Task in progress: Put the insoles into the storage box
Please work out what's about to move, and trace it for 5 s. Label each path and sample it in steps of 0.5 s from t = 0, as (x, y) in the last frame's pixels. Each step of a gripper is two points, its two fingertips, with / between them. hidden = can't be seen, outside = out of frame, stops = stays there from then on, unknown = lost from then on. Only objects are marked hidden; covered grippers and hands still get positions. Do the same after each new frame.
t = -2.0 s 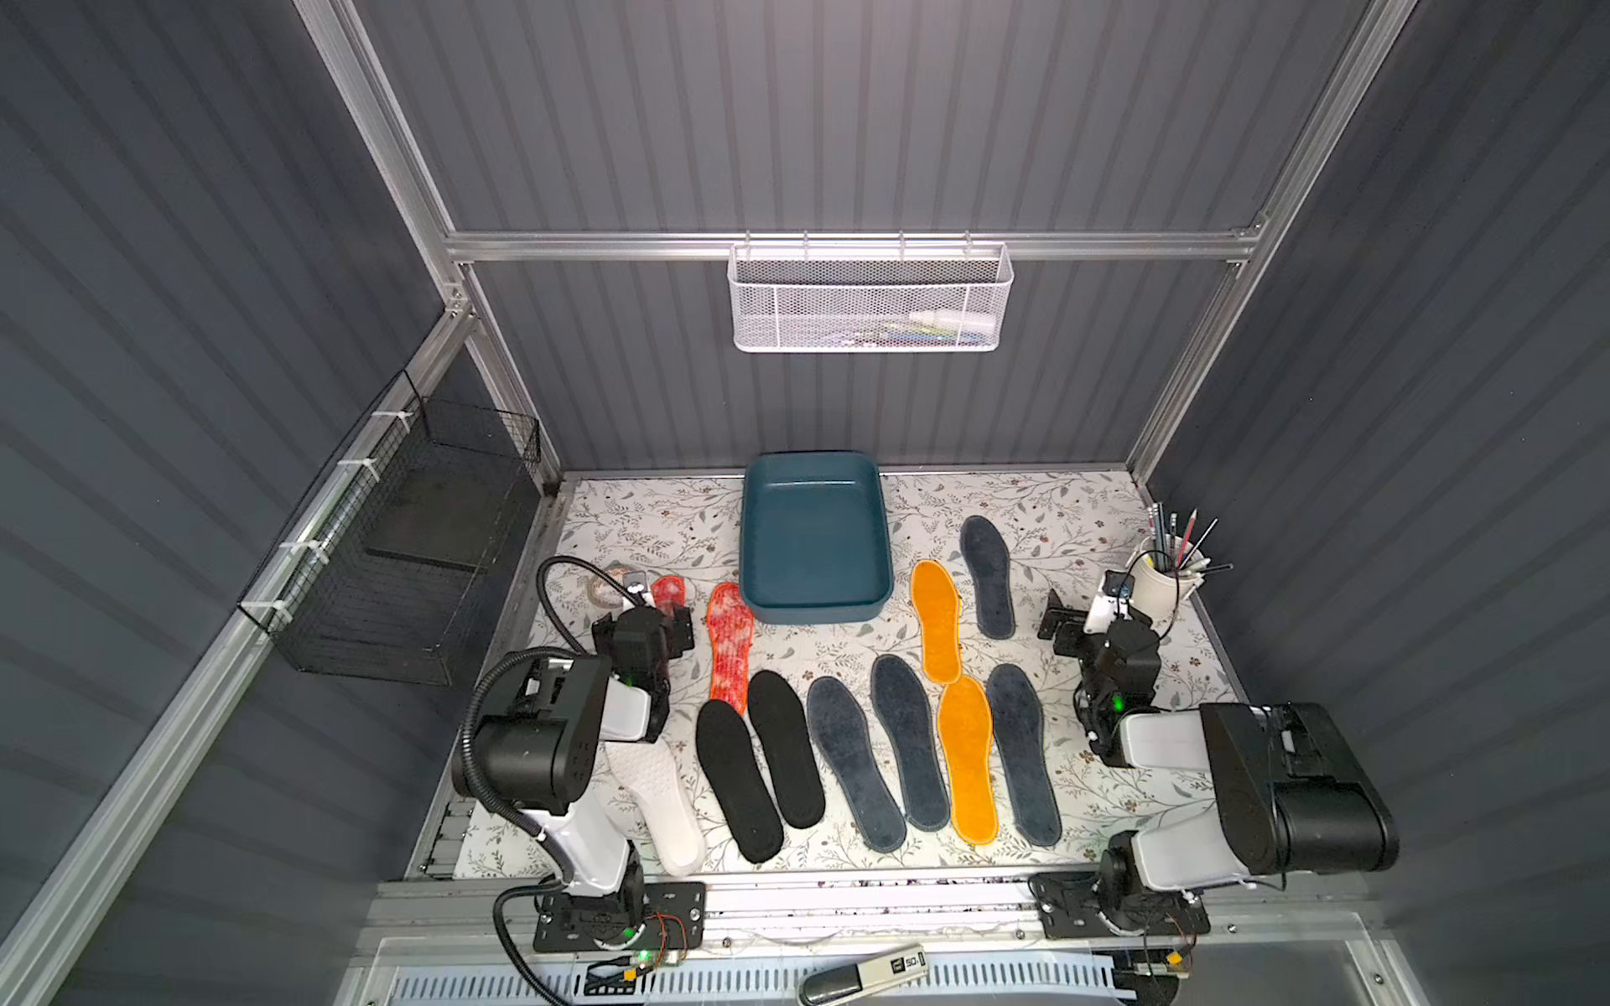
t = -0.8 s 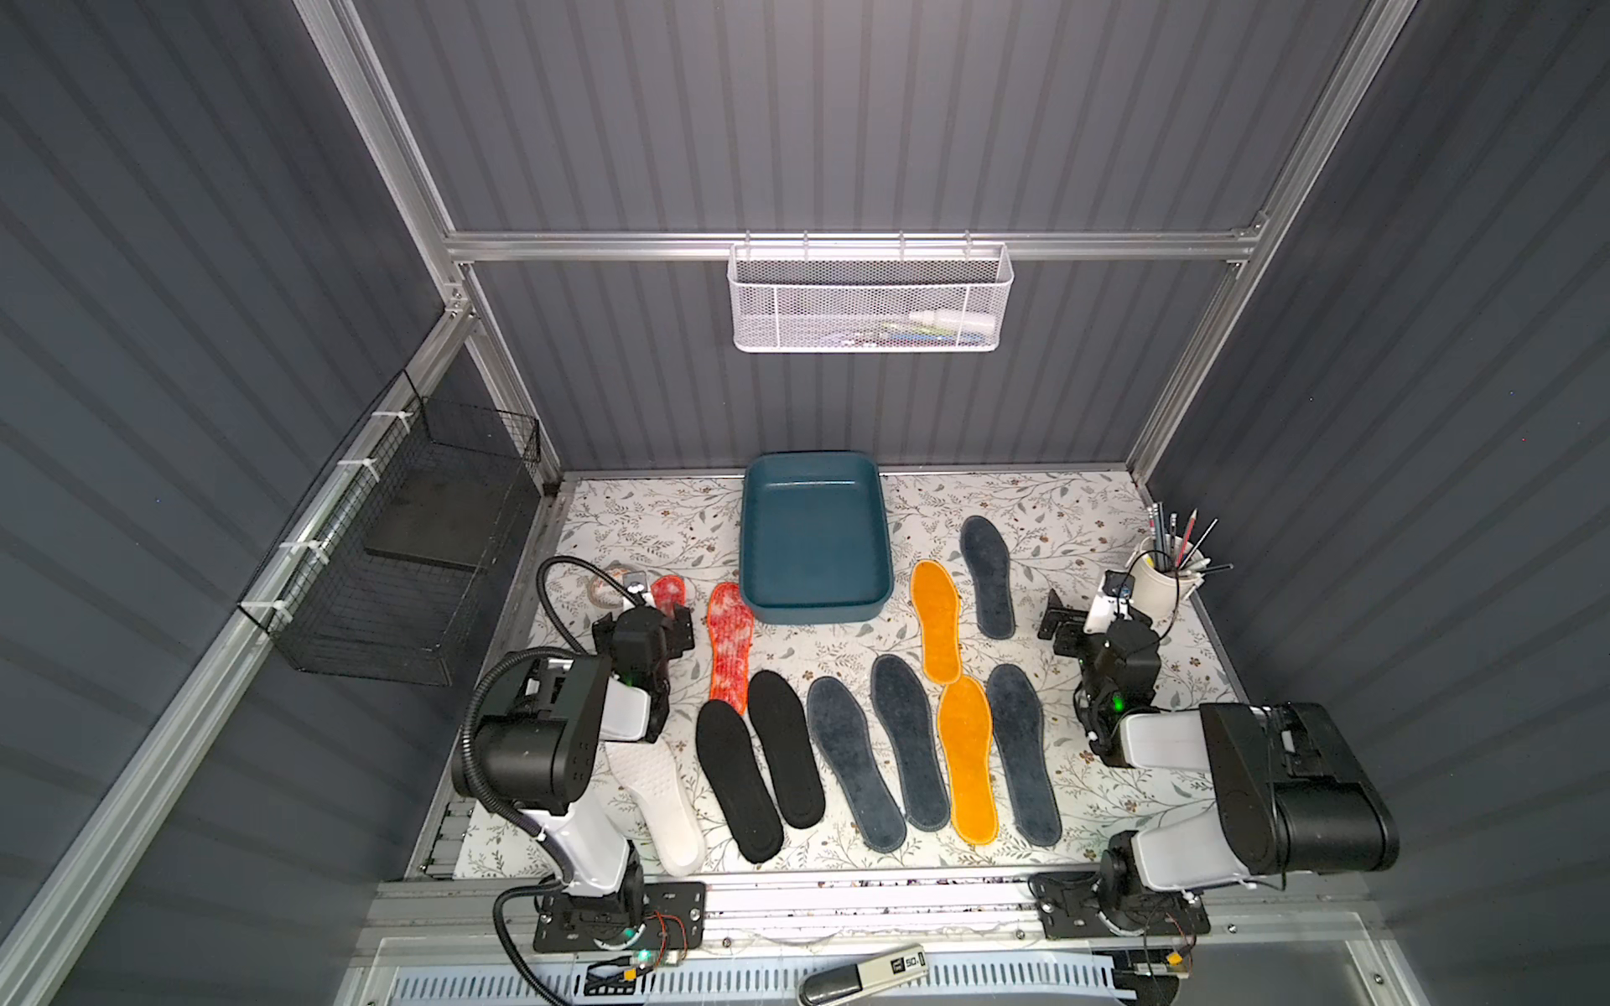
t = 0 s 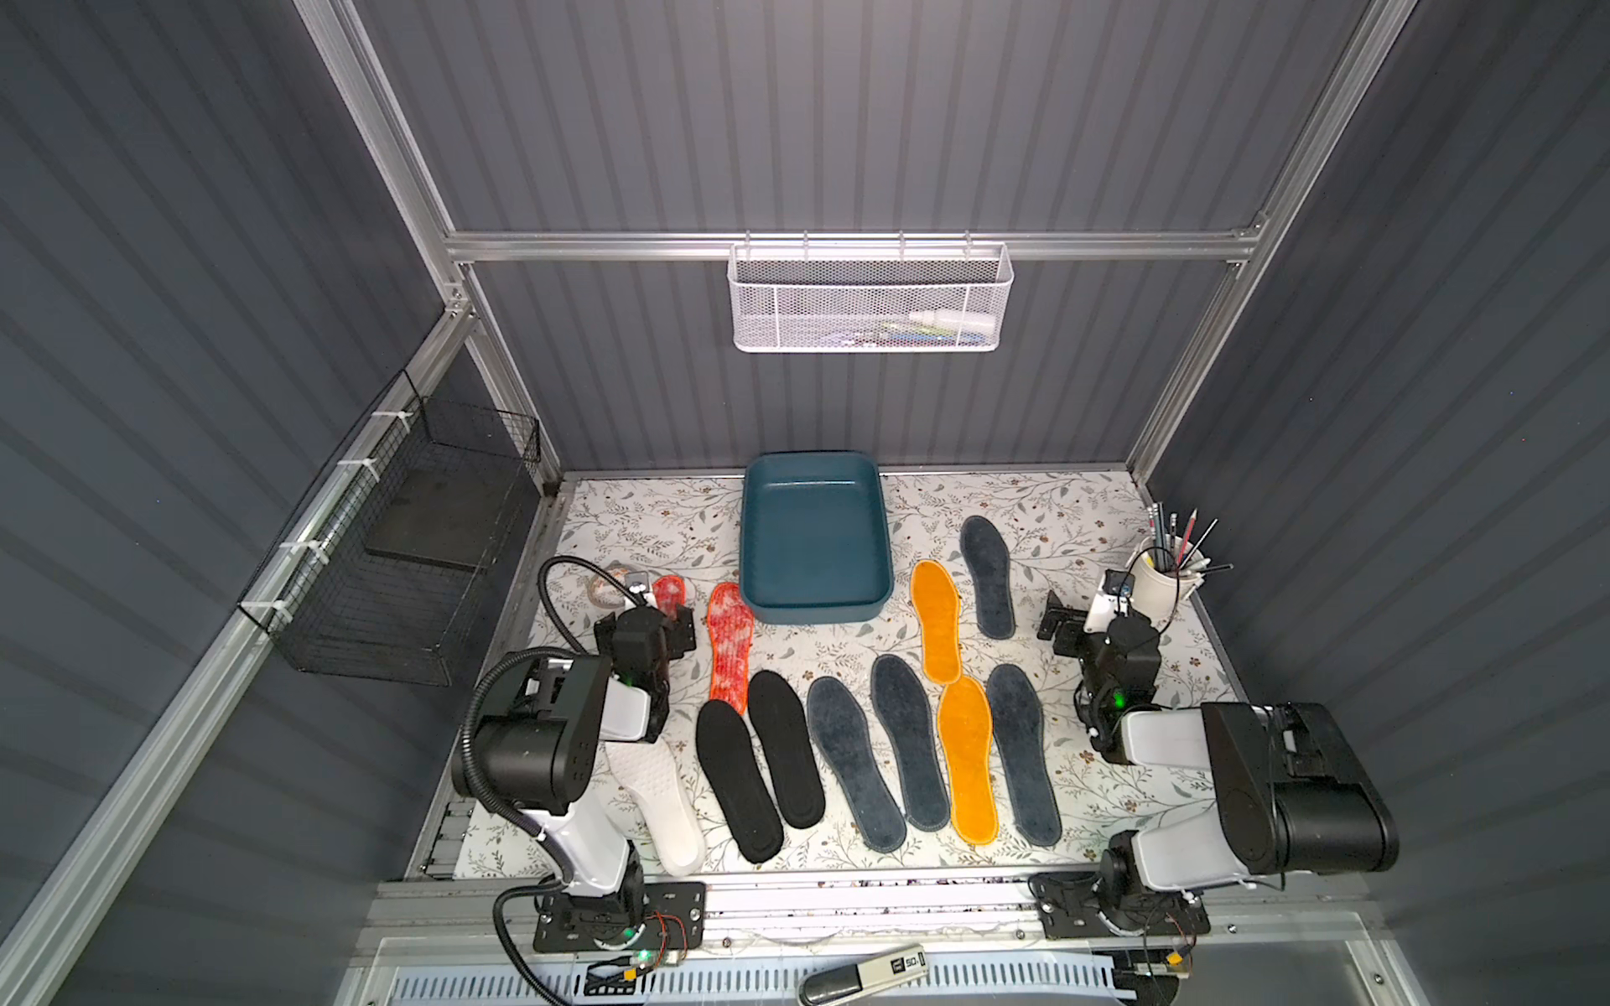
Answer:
red patterned insole: (654, 641) (654, 641) (654, 641) (654, 641) (654, 641) (654, 641) (660, 638) (665, 633) (673, 614) (708, 579) (759, 561)
robot's left gripper: (616, 615)/(676, 606) (595, 537)/(662, 515) (596, 616)/(649, 591) (600, 633)/(639, 608) (609, 651)/(645, 629) (616, 647)/(646, 629) (630, 644)/(656, 629) (652, 634)/(654, 632) (656, 612)/(658, 611) (686, 577)/(688, 576) (756, 562)/(758, 561)
robot's right gripper: (1050, 594)/(1113, 603) (1089, 485)/(1149, 504) (1028, 520)/(1080, 540) (981, 548)/(1035, 562) (976, 556)/(1029, 570) (976, 554)/(1030, 568) (977, 553)/(1030, 568) (978, 553)/(1032, 568) (980, 552)/(1033, 567) (935, 553)/(982, 563) (846, 561)/(874, 560)

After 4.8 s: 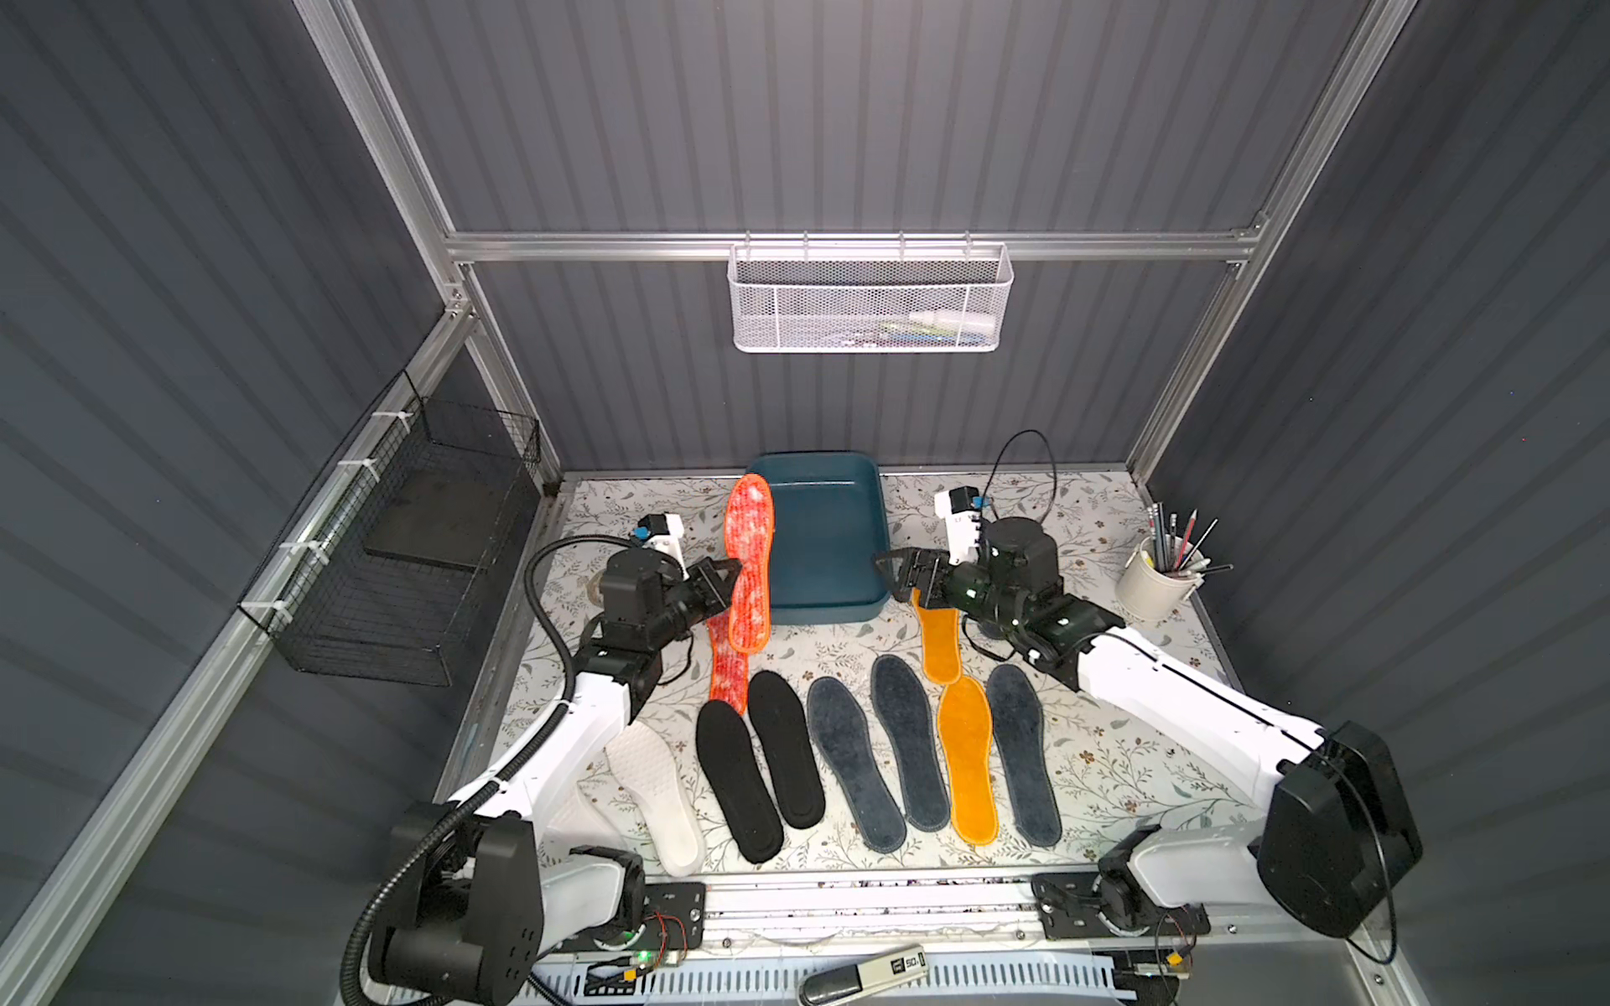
red patterned insole: (747, 561) (777, 561) (782, 556) (786, 534) (790, 511) (787, 501) (783, 523) (780, 544) stops
robot's left gripper: (736, 564)/(738, 563) (766, 564)/(768, 563) (772, 560)/(773, 559) (773, 561)/(776, 559) (701, 579)/(750, 560) (635, 647)/(696, 620) (630, 661)/(691, 632) (629, 665)/(691, 635) (633, 667)/(695, 637) (654, 650)/(709, 627) (680, 640)/(719, 628)
robot's right gripper: (872, 558)/(909, 559) (813, 561)/(834, 559) (793, 554)/(809, 553) (791, 556)/(793, 556) (813, 499)/(814, 499) (791, 500)/(792, 500) (787, 520)/(788, 520) (783, 530)/(791, 531) (787, 494)/(832, 494) (863, 515)/(912, 509) (883, 534)/(936, 530)

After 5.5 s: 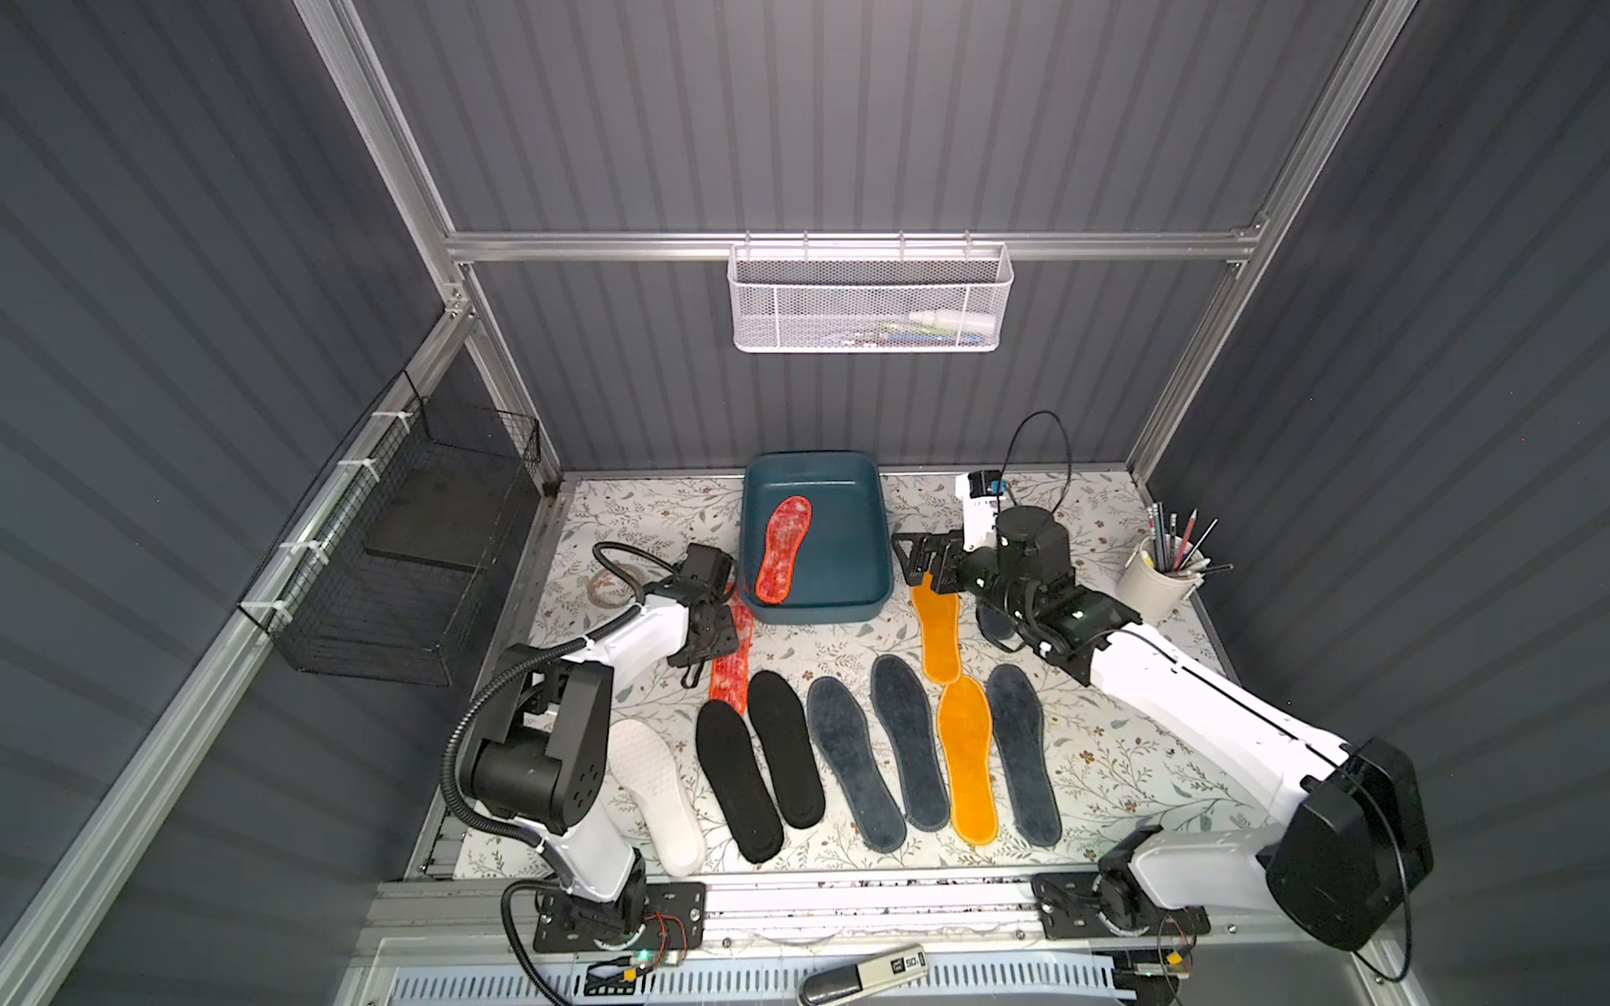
red patterned insole: (729, 644) (729, 644) (725, 645) (720, 646) (720, 646) (718, 646) (711, 643) (702, 598) (737, 576) (766, 578) (772, 578)
robot's left gripper: (696, 650)/(723, 642) (699, 654)/(725, 647) (704, 648)/(718, 645) (697, 645)/(699, 645) (687, 630)/(713, 622) (696, 653)/(720, 644) (705, 645)/(708, 644) (691, 588)/(694, 587) (736, 585)/(738, 583) (767, 584)/(769, 583) (769, 583)/(771, 582)
robot's right gripper: (893, 538)/(947, 534) (896, 539)/(951, 536) (904, 539)/(959, 536) (907, 539)/(962, 536) (907, 540)/(962, 538) (909, 539)/(964, 536) (913, 536)/(969, 533) (910, 538)/(966, 535) (856, 559)/(898, 552) (802, 562)/(827, 559) (781, 571)/(800, 569)

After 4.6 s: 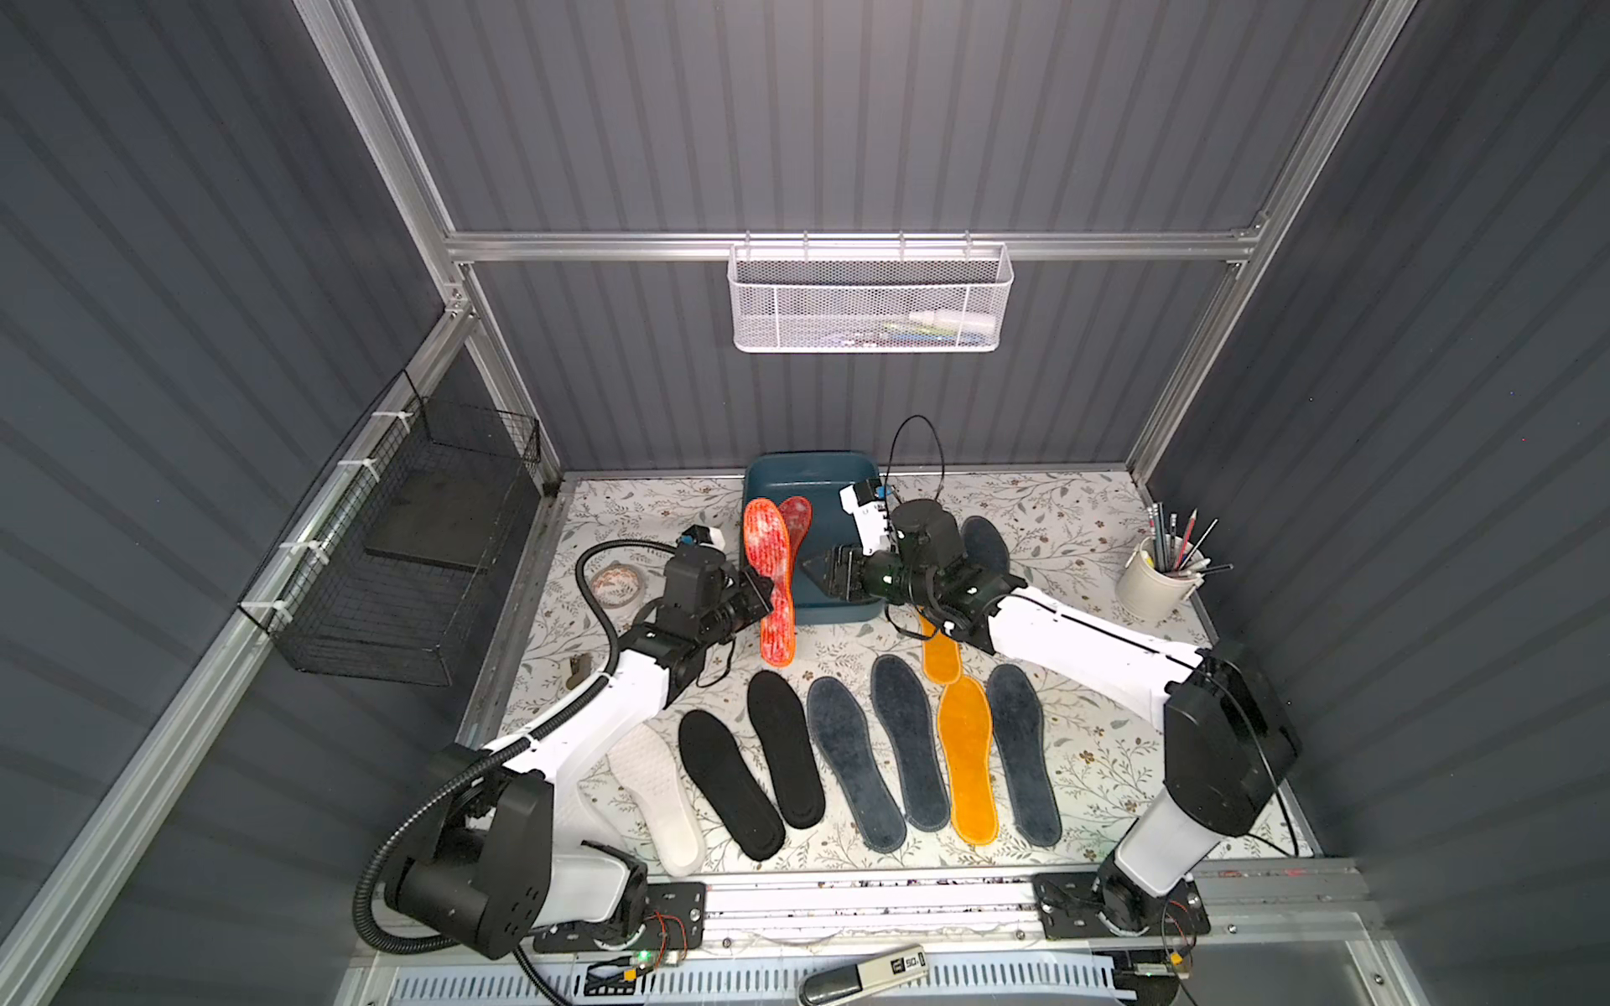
red patterned insole: (770, 578) (772, 578) (772, 578) (820, 541) (830, 514) (825, 523) (821, 531) (825, 551) stops
robot's left gripper: (768, 584)/(770, 582) (770, 584)/(772, 582) (772, 585)/(775, 583) (727, 575)/(779, 557) (671, 616)/(730, 595) (656, 638)/(718, 615) (653, 642)/(715, 618) (645, 645)/(708, 619) (642, 661)/(703, 629) (663, 734)/(705, 698) (691, 777)/(725, 745)
robot's right gripper: (797, 563)/(821, 560) (779, 574)/(797, 572) (777, 576)/(778, 575) (820, 540)/(822, 540) (827, 505)/(828, 506) (816, 522)/(817, 522) (820, 530)/(821, 530) (816, 532)/(845, 533) (838, 477)/(886, 471) (877, 533)/(928, 530) (879, 533)/(931, 531)

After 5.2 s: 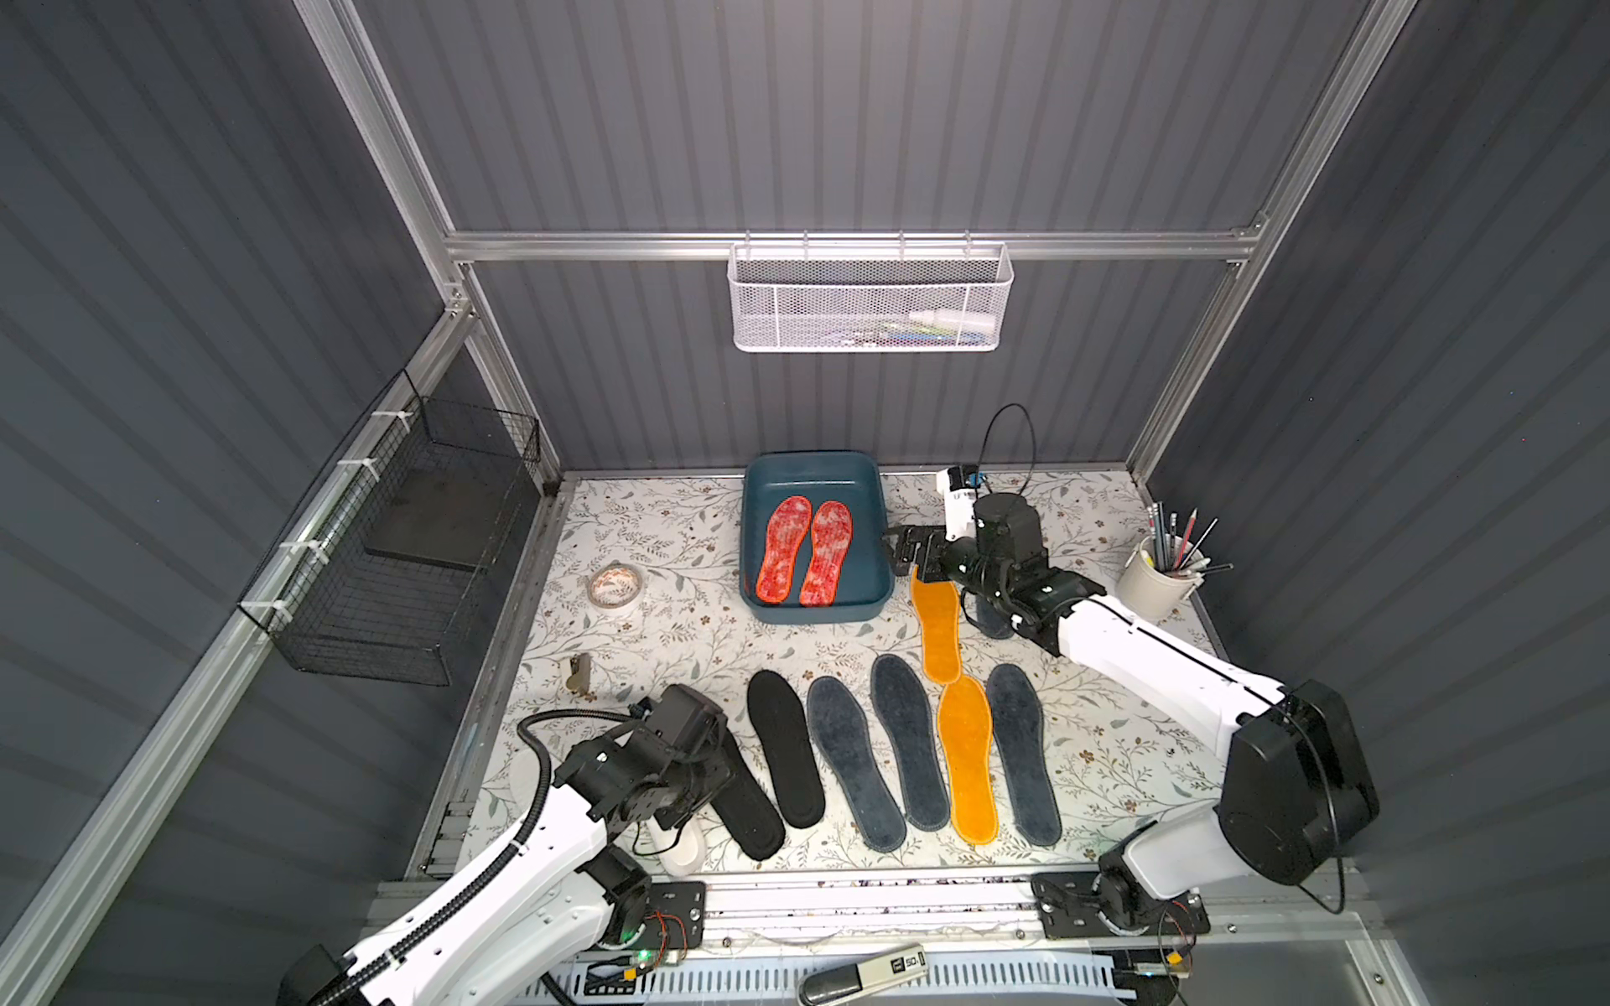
black insole: (729, 782) (729, 782) (740, 779) (740, 739) (733, 677) (760, 599) (806, 562) (835, 568) (841, 568) (843, 563) (824, 519)
robot's left gripper: (701, 794)/(731, 767) (704, 822)/(732, 799) (720, 811)/(736, 796) (726, 795)/(727, 793) (701, 714)/(703, 713) (740, 619)/(741, 618) (797, 589)/(798, 589) (814, 591)/(815, 591) (821, 595)/(822, 595) (798, 590)/(836, 592) (698, 616)/(754, 603)
robot's right gripper: (880, 535)/(931, 533) (881, 534)/(933, 532) (881, 534)/(933, 532) (883, 535)/(935, 533) (886, 536)/(939, 535) (891, 536)/(941, 533) (875, 560)/(910, 550) (863, 566)/(883, 562) (852, 567)/(858, 566) (853, 558)/(854, 558) (833, 513)/(834, 513)

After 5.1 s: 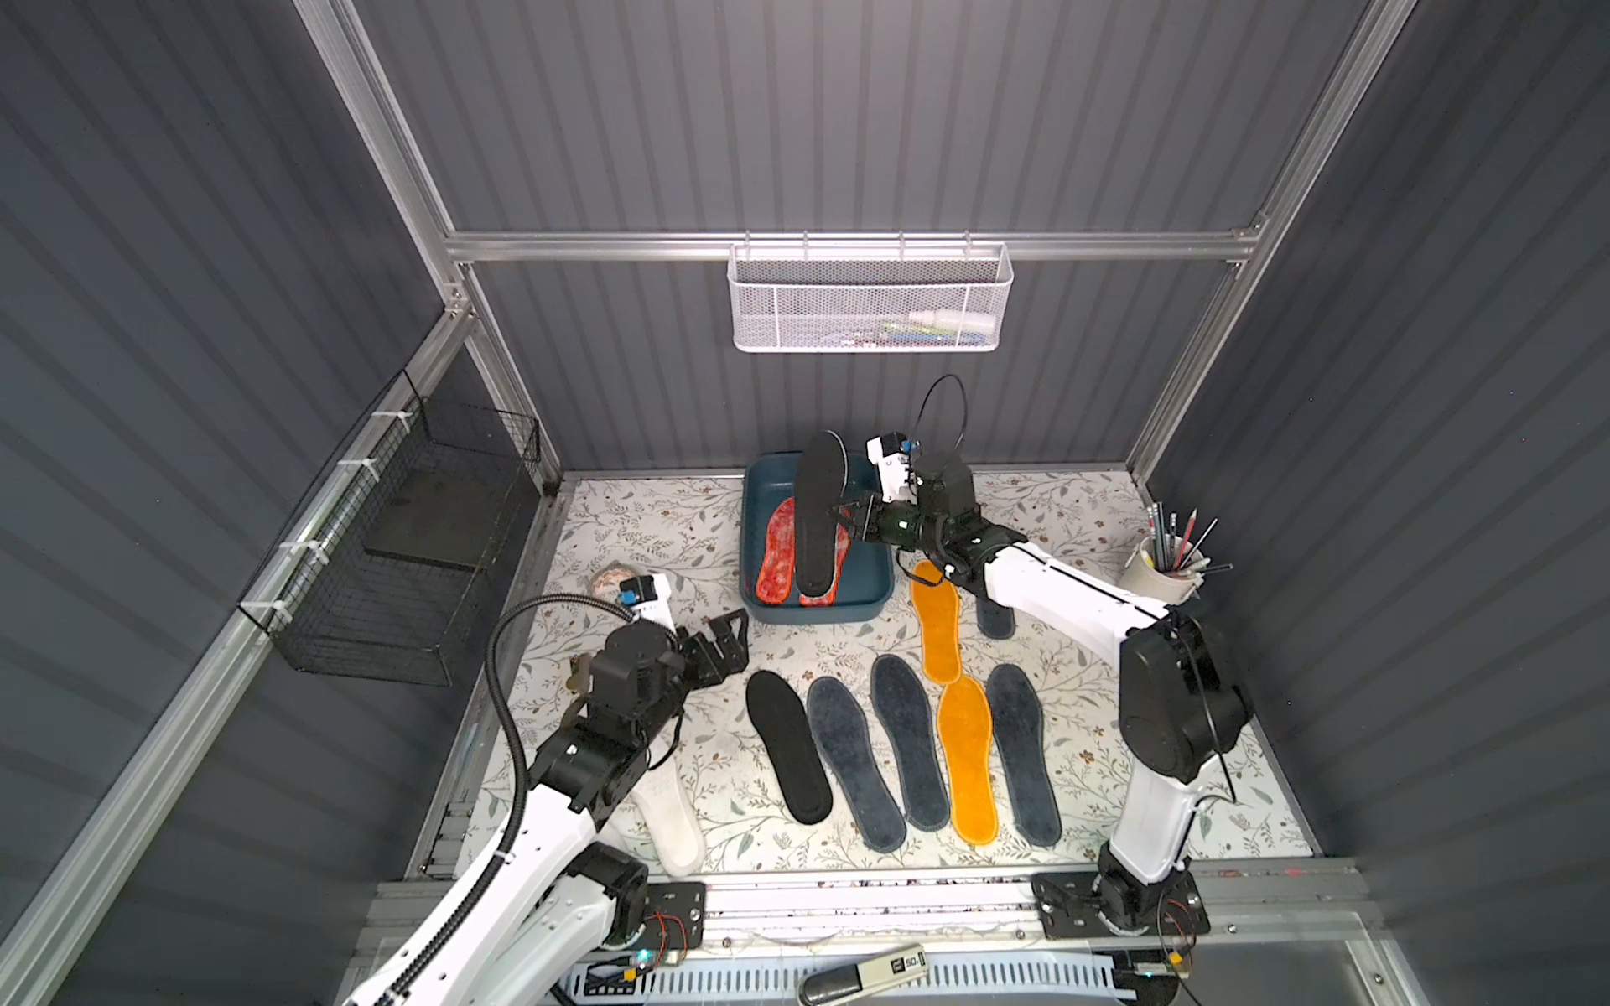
black insole: (820, 511) (801, 509) (788, 515) (782, 533) stops
robot's left gripper: (689, 630)/(746, 615) (670, 659)/(726, 636) (671, 673)/(725, 646) (670, 674)/(724, 646) (670, 678)/(724, 649) (684, 682)/(736, 652) (728, 722)/(764, 702) (767, 753)/(795, 740) (758, 761)/(783, 749) (762, 761)/(784, 750) (770, 755)/(781, 750)
robot's right gripper: (827, 508)/(829, 508) (803, 496)/(804, 496) (792, 513)/(793, 513) (786, 527)/(789, 528) (782, 521)/(825, 522) (845, 530)/(891, 528) (868, 559)/(918, 561) stops

